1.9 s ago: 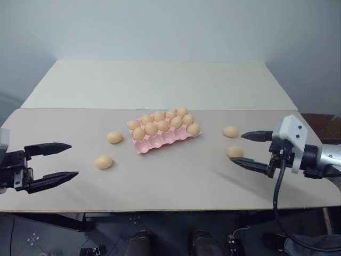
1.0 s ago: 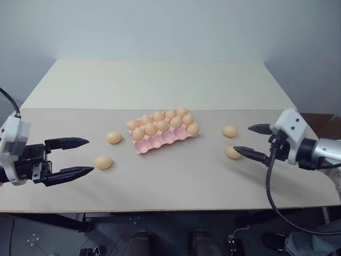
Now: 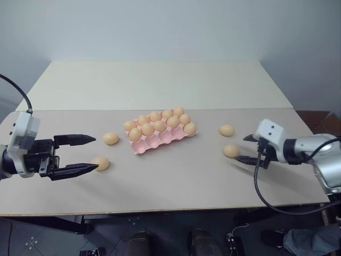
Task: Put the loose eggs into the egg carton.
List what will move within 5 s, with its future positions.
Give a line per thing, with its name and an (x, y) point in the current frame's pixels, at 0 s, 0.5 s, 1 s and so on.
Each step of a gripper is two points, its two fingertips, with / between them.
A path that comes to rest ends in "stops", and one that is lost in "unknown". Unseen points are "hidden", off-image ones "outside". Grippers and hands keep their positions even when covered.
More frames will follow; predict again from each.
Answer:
brown egg: (233, 152) (233, 152) (205, 140) (176, 128) (178, 130) (181, 131) (181, 131) (181, 131) (181, 131) hidden hidden
brown egg: (229, 131) (229, 131) hidden hidden hidden (229, 131) (229, 131) (229, 131) (229, 131) (209, 130) (184, 130)
left gripper: (96, 139)/(99, 165) (94, 141)/(97, 168) (85, 131)/(91, 157) (75, 122)/(85, 146) (76, 125)/(86, 149) (80, 133)/(87, 157) (81, 137)/(88, 162) (83, 140)/(90, 165) (87, 142)/(93, 167) (81, 140)/(89, 164) (74, 137)/(82, 161)
right gripper: (243, 139)/(233, 158) (234, 145)/(226, 159) (206, 133)/(198, 147) (177, 122)/(170, 135) (178, 123)/(171, 135) (207, 119)/(195, 135) (229, 120)/(214, 136) (247, 123)/(230, 138) (229, 124)/(217, 136) (207, 124)/(198, 135) (184, 123)/(175, 134)

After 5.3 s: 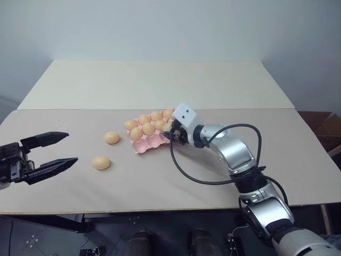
brown egg: (102, 163) (102, 163) (102, 163) (102, 163) (102, 163) (102, 163) (105, 161) (121, 154) (140, 145) (155, 138) (155, 138)
left gripper: (69, 134)/(78, 158) (72, 135)/(81, 160) (77, 143)/(85, 167) (84, 146)/(92, 169) (93, 148)/(100, 169) (102, 150)/(108, 169) (105, 154)/(111, 168) (115, 144)/(123, 158) (129, 130)/(138, 146) (129, 117)/(141, 134) (98, 132)/(110, 152)
right gripper: (170, 123)/(162, 133) (172, 117)/(160, 131) (223, 126)/(210, 146) (233, 129)/(220, 150) (230, 128)/(217, 149) (227, 126)/(214, 148) (231, 127)/(217, 149) (233, 127)/(218, 149) (234, 127)/(219, 149) (235, 127)/(220, 149) (234, 131)/(220, 152)

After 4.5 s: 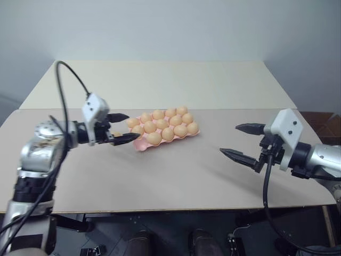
brown egg: (113, 138) (113, 138) (113, 138) (113, 138) (115, 137) (117, 136) (121, 130) (133, 128) (142, 139) stops
left gripper: (129, 117)/(141, 134) (98, 132)/(110, 152) (87, 130)/(102, 147) (107, 118)/(118, 134) (119, 122)/(126, 139) (123, 129)/(128, 141) (129, 126)/(132, 135) (143, 125)/(145, 135) (147, 125)/(149, 138) (114, 121)/(119, 142) (93, 143)/(104, 165)
right gripper: (235, 127)/(220, 149) (234, 131)/(220, 152) (233, 131)/(220, 152) (233, 127)/(219, 149) (235, 126)/(221, 148) (239, 125)/(224, 147) (240, 125)/(224, 147) (240, 127)/(223, 149) (241, 127)/(224, 149) (240, 129)/(223, 149) (239, 136)/(225, 156)

